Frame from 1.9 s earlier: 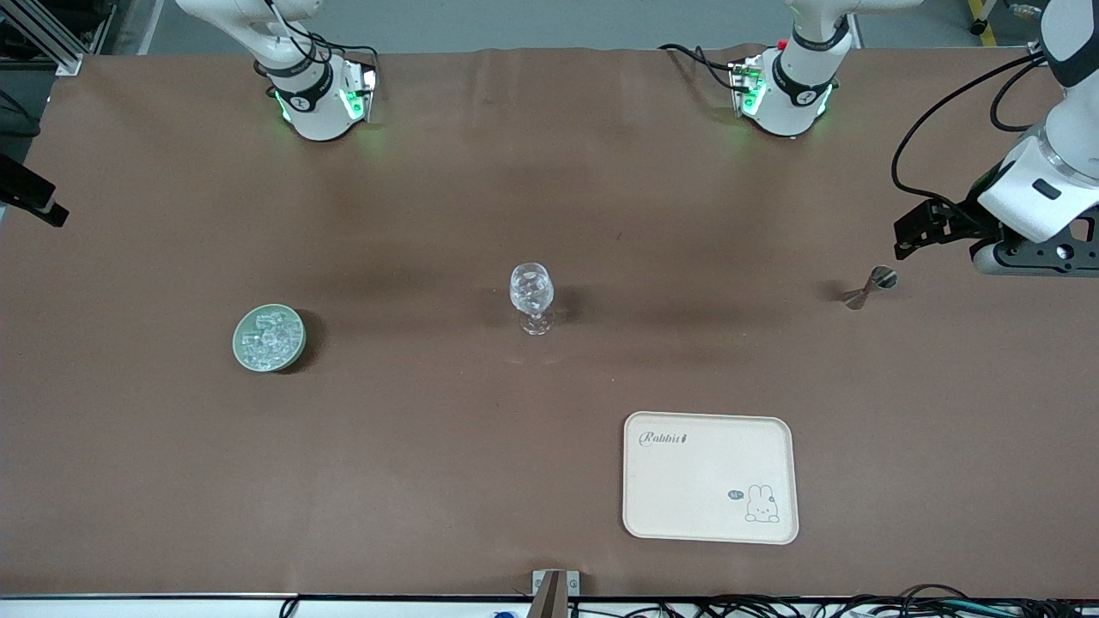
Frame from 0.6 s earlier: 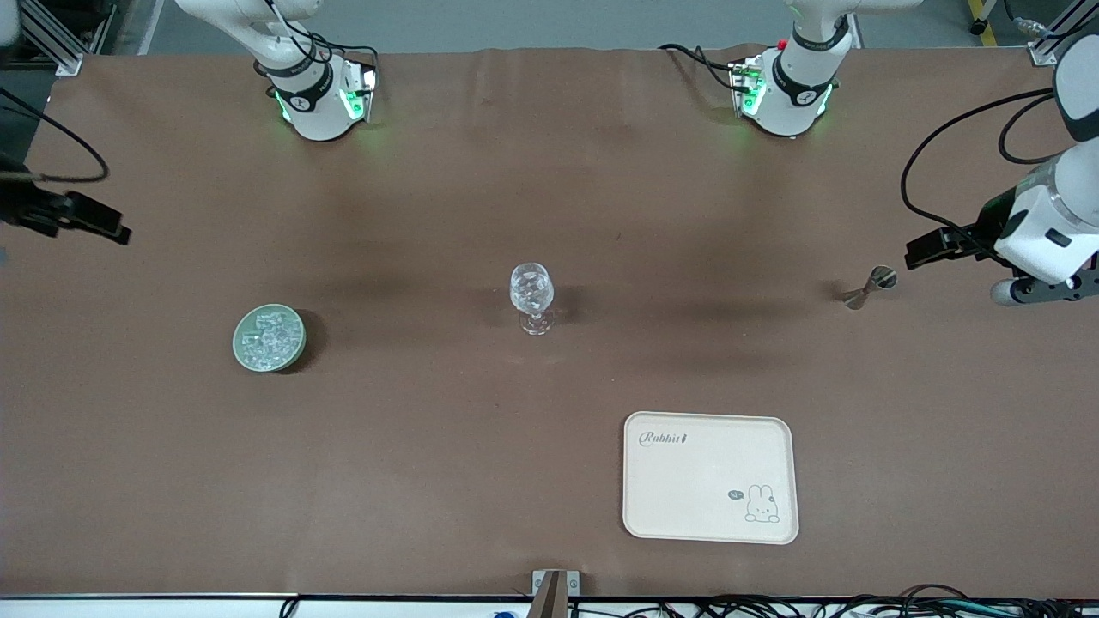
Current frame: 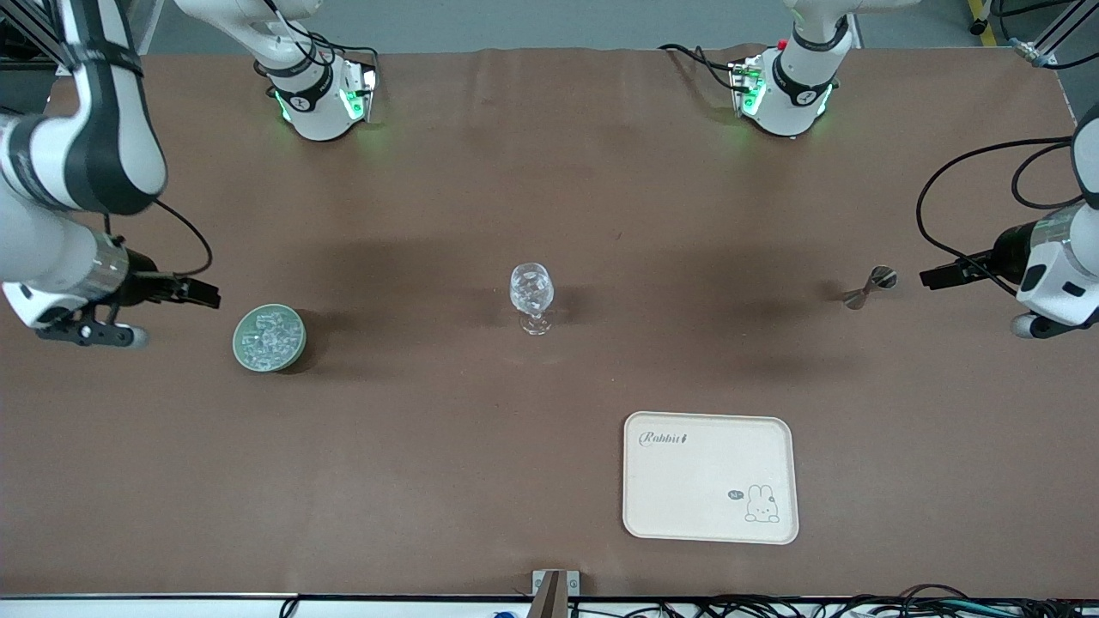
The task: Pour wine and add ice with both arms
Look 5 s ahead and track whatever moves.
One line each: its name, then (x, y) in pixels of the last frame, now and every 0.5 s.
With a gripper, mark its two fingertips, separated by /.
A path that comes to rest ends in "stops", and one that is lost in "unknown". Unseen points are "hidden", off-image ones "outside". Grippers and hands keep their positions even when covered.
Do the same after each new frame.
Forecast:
robot's left gripper: (924, 280)/(978, 262) (964, 282)/(991, 250) (971, 280)/(978, 243) (972, 285)/(964, 247) (951, 285)/(940, 246) (927, 288)/(919, 251) (910, 296)/(904, 259) (904, 297)/(897, 261) (896, 298)/(886, 262) stops
robot's right gripper: (162, 298)/(215, 302) (213, 333)/(260, 337) (235, 336)/(278, 339) (247, 336)/(281, 338) (254, 337)/(283, 338) (257, 337)/(281, 338) (258, 337)/(281, 338) (261, 338)/(275, 339) (263, 339)/(273, 339) (244, 347)/(255, 348) (178, 358)/(191, 359)

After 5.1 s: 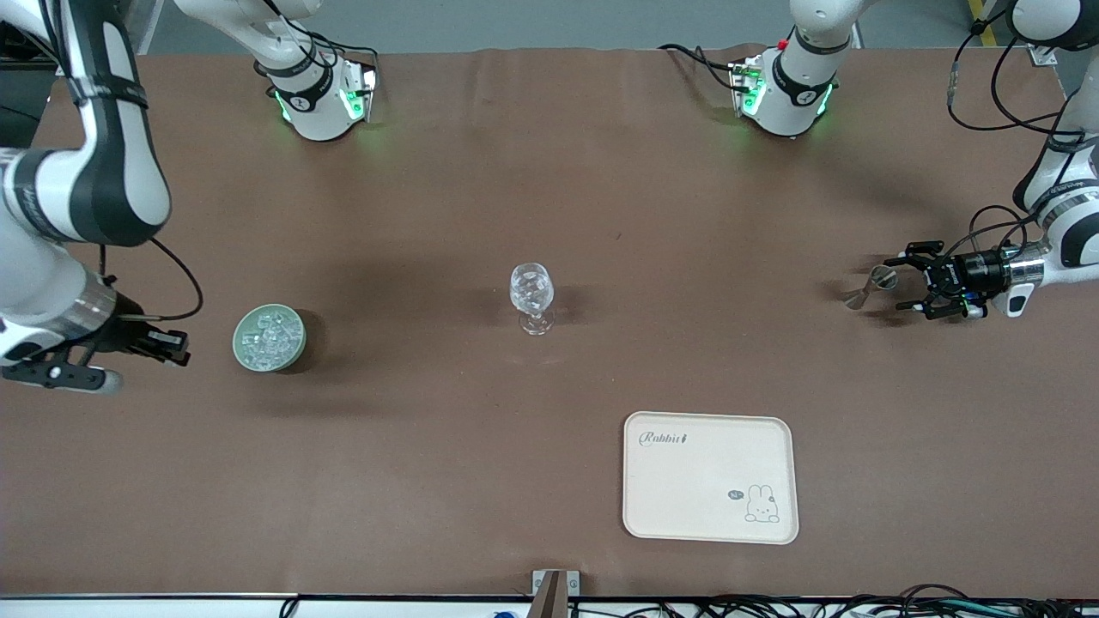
steel jigger: (869, 287) (869, 287) (869, 287) (869, 287) (869, 287) (869, 287) (870, 289) (871, 290) (872, 292) (856, 280) (827, 275)
robot's left gripper: (897, 305)/(885, 266) (890, 306)/(881, 266) (880, 310)/(872, 269) (871, 313)/(864, 273) (868, 311)/(862, 275) (865, 306)/(861, 279) (862, 298)/(860, 287) (861, 298)/(860, 288) (862, 302)/(860, 291) (844, 289)/(843, 278) (837, 280)/(837, 269)
robot's right gripper: (169, 357)/(183, 359) (101, 324)/(116, 326) (24, 246)/(41, 249) (21, 220)/(39, 223) (26, 221)/(43, 224) stops

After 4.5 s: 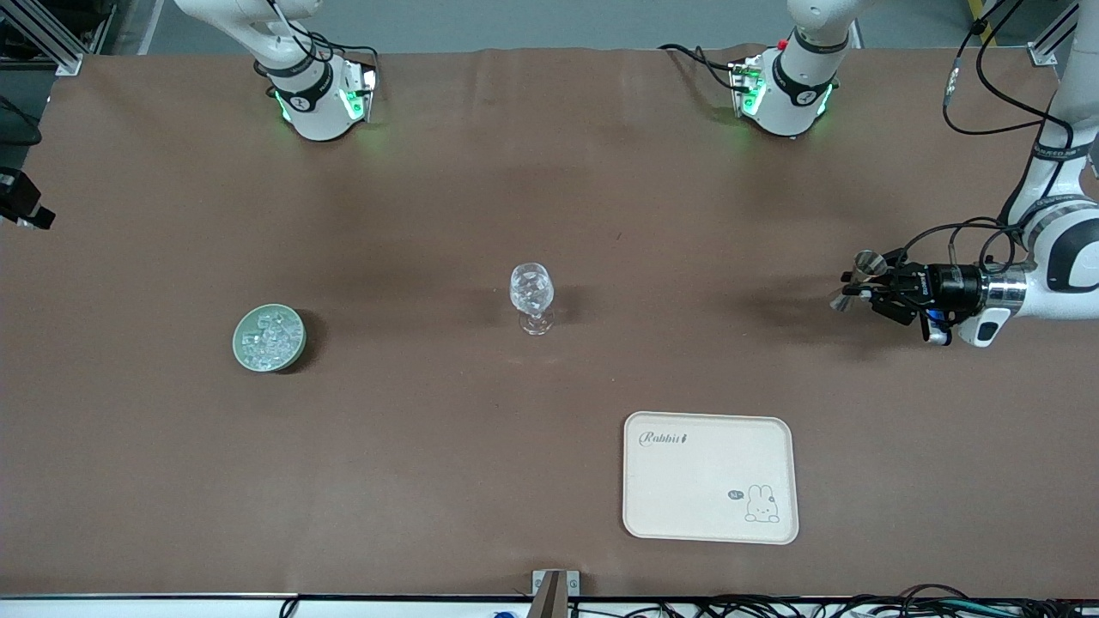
steel jigger: (855, 280) (826, 275) (797, 270) (724, 275) (662, 282) (601, 286) (571, 286) (562, 290) (556, 291) (552, 289) (549, 286)
robot's left gripper: (843, 289)/(842, 278) (836, 280)/(836, 268) (798, 274)/(799, 263) (708, 287)/(710, 275) (650, 295)/(652, 282) (595, 302)/(596, 289) (568, 298)/(571, 287) (566, 309)/(569, 298) stops

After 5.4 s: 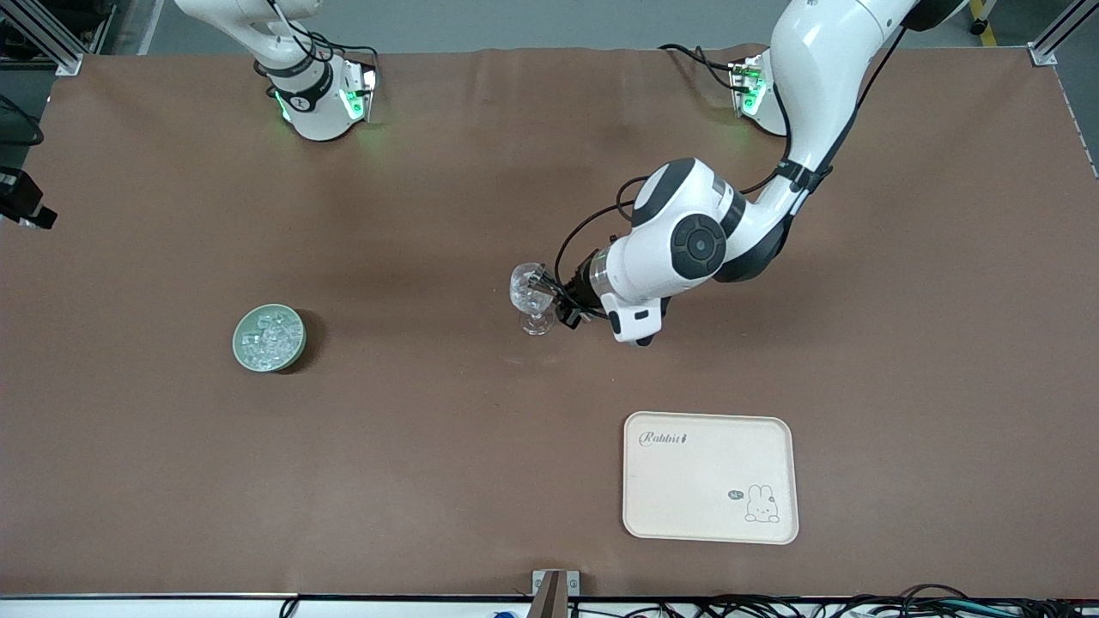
steel jigger: (546, 283) (546, 285) (553, 292) (614, 319) (635, 358) (656, 397) (678, 432) (701, 439) (717, 441) (723, 443) (722, 452)
robot's left gripper: (557, 301)/(562, 291) (557, 305)/(562, 294) (559, 308)/(563, 298) (620, 333)/(623, 321) (666, 371)/(667, 359) (657, 411)/(657, 399) (667, 444)/(666, 432) (689, 454)/(687, 442) (707, 455)/(704, 443) stops
robot's right gripper: (34, 219)/(52, 221) (34, 219)/(52, 221) (34, 219)/(52, 221) (45, 218)/(63, 220) (166, 224)/(182, 227) (303, 269)/(316, 274) (412, 297)/(423, 304) (484, 281)/(495, 288) (516, 277)/(526, 283) (526, 268)/(537, 273) (526, 267)/(537, 273)

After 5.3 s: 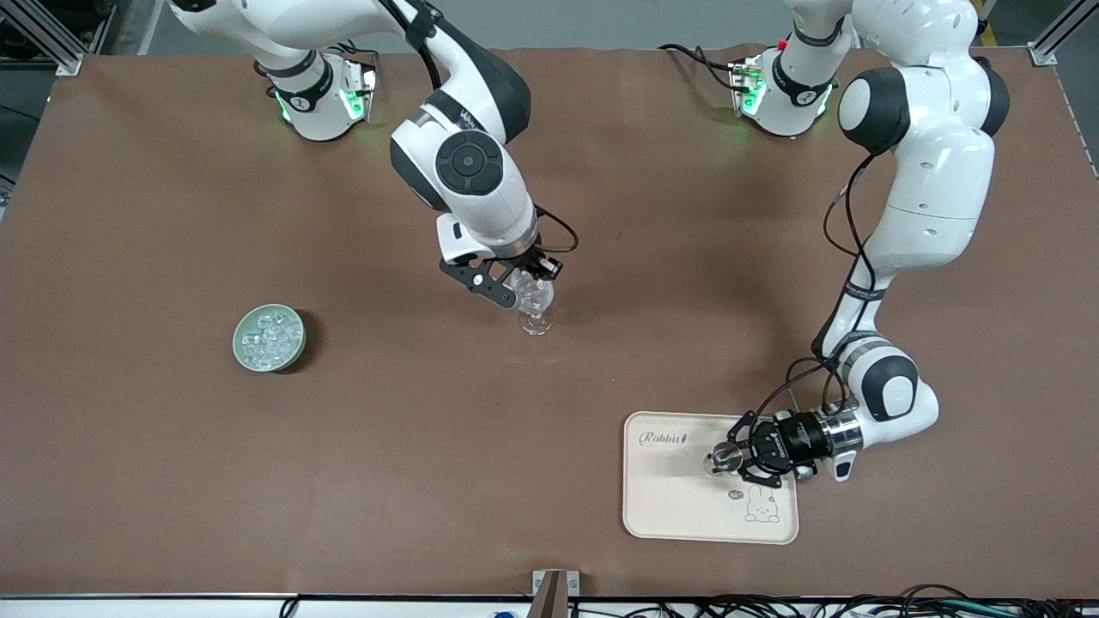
robot's left gripper: (713, 471)/(708, 459) (712, 473)/(708, 461) (714, 477)/(707, 457) (715, 478)/(707, 456) (718, 480)/(708, 454) (737, 489)/(720, 447) (757, 477)/(743, 427) (779, 451)/(780, 403) (840, 384)/(867, 354) (888, 330)/(938, 319) (863, 289)/(925, 287)
robot's right gripper: (526, 267)/(536, 273) (526, 268)/(537, 274) (521, 265)/(542, 276) (519, 264)/(544, 278) (510, 259)/(554, 283) (514, 264)/(558, 288) (449, 285)/(498, 312) (233, 296)/(292, 324) (43, 284)/(117, 305) outside/(26, 237) outside/(21, 218)

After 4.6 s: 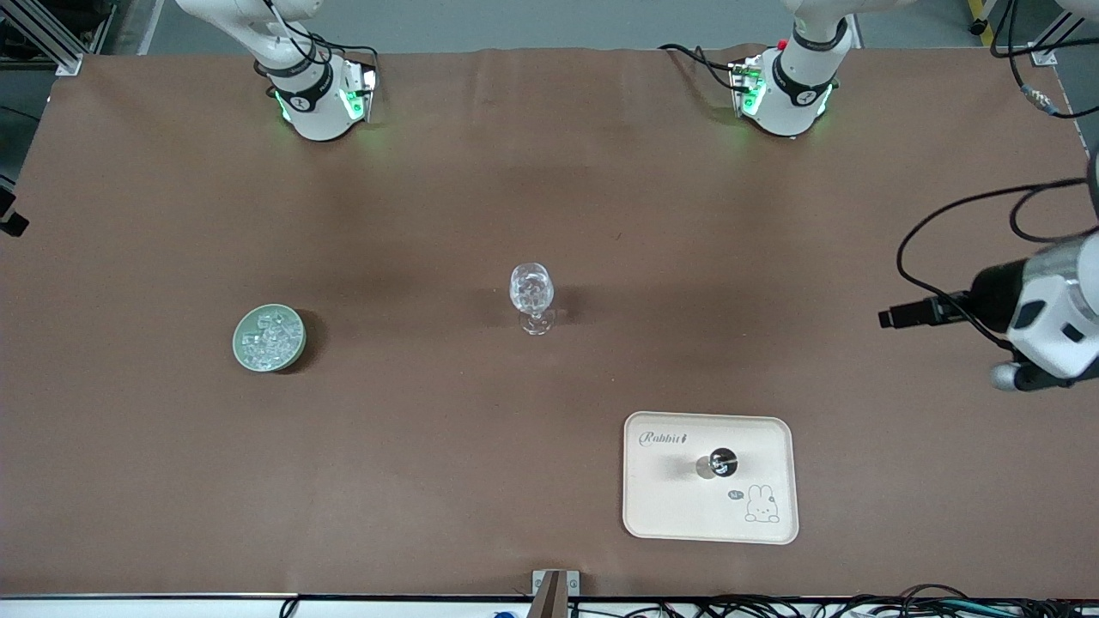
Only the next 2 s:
robot's left gripper: (882, 321)/(936, 312) (868, 280)/(931, 280) (877, 259)/(941, 265) (880, 279)/(947, 285) (912, 278)/(981, 281)

